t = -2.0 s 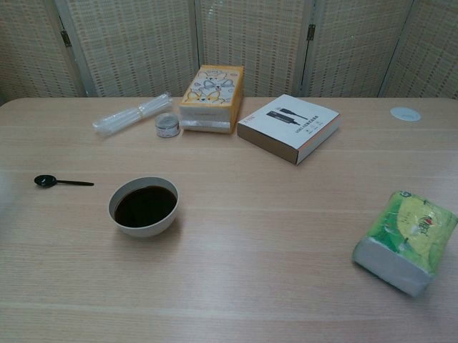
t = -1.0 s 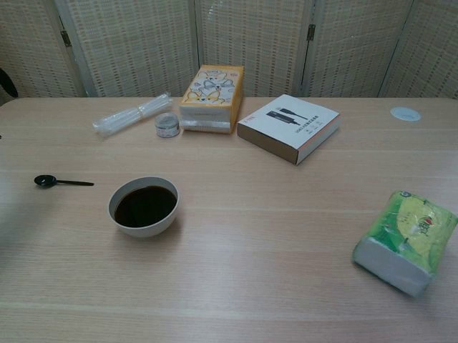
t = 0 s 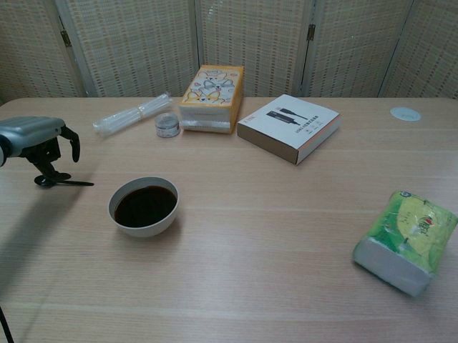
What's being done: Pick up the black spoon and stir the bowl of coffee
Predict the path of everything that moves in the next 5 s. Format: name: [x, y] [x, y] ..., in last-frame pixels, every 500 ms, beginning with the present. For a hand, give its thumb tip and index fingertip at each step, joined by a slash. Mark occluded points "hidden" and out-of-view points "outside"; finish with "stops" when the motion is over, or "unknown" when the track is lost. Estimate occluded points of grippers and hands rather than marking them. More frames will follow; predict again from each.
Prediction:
black plastic spoon: [62, 182] [62, 182] [62, 182] [62, 182] [62, 183] [62, 183] [63, 182] [61, 176] [61, 158] [89, 125] [132, 131]
black and silver robot hand: [69, 177]/[76, 161] [72, 183]/[78, 171] [74, 186]/[79, 176] [75, 184]/[79, 178] [77, 183]/[79, 179] [78, 184]/[80, 181] [79, 183]/[80, 180] [78, 178]/[78, 174] [77, 159]/[76, 155] [100, 117]/[99, 113] [140, 119]/[139, 114]

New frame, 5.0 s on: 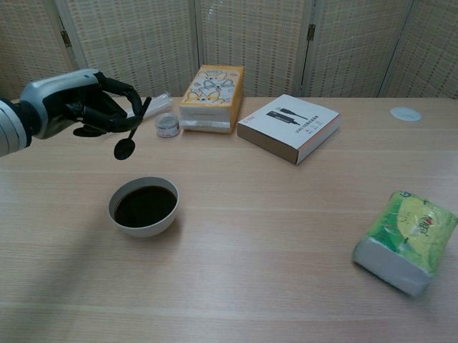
black plastic spoon: [132, 131] [150, 161] [151, 184] [146, 194] [149, 203] [156, 207] [139, 198] [140, 203] [143, 201] [137, 198] [141, 201]
white bowl of coffee: [144, 207] [144, 207] [144, 207] [144, 207] [144, 207] [143, 207] [132, 205] [130, 205] stops
black and silver robot hand: [140, 119]/[139, 114] [160, 152]/[158, 147] [160, 178]/[160, 174] [156, 191]/[155, 186] [160, 203]/[159, 197] [169, 207]/[168, 201] [149, 195]/[148, 190] [152, 202]/[150, 196] [156, 199]/[155, 194] [149, 196]/[148, 191] [153, 200]/[151, 195]

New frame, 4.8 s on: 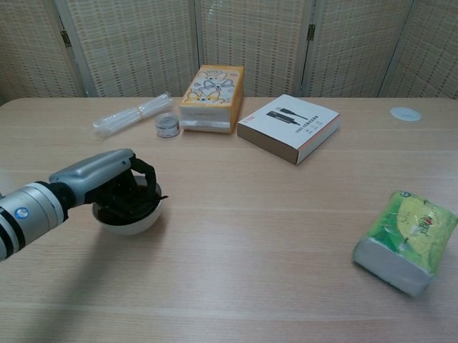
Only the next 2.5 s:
black plastic spoon: [140, 204] [141, 198] [137, 202] [147, 197] [131, 197] [142, 207]
black and silver robot hand: [152, 203]/[151, 198] [153, 195]/[152, 191] [149, 201]/[147, 195] [157, 194]/[157, 189] [142, 193]/[140, 188] [117, 170]/[127, 114]

